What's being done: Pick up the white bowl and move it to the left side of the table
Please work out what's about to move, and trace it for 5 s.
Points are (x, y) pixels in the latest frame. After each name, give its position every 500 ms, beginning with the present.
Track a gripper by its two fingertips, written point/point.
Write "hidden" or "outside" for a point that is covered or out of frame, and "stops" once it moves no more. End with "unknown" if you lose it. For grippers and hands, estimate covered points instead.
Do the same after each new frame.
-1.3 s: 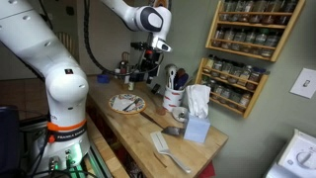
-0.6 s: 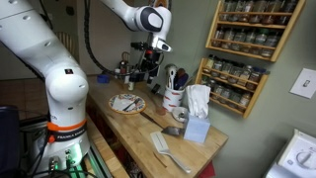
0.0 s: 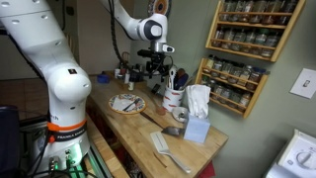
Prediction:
white bowl: (181, 114) (181, 114) (181, 114) (181, 114) (181, 114) (181, 114) (181, 114) (181, 114) (181, 114) (178, 111) (171, 106)
gripper: (162, 82)/(151, 79) (165, 91)/(152, 88) (166, 102)/(153, 100) (167, 103)/(154, 102) (171, 104)/(158, 105) (175, 111)/(162, 113) (177, 112)/(166, 113) (177, 115)/(172, 115) (175, 114)/(174, 114) (173, 110)/(172, 111) (160, 108)/(159, 108)

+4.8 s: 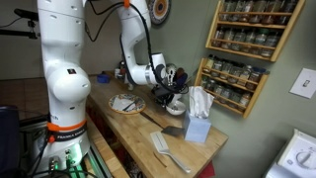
white bowl: (176, 108) (164, 103) (157, 93) (143, 86) (132, 86) (126, 87) (119, 87) (114, 86) (109, 85) stops
gripper: (167, 108)/(166, 109) (156, 104)/(155, 105) (150, 96)/(149, 97) (137, 88)/(137, 89) (128, 89)/(128, 90) (119, 92)/(118, 93) (113, 91)/(113, 91) (109, 88)/(109, 89) (106, 88)/(106, 89) (107, 86)/(106, 88) (105, 80)/(104, 85)

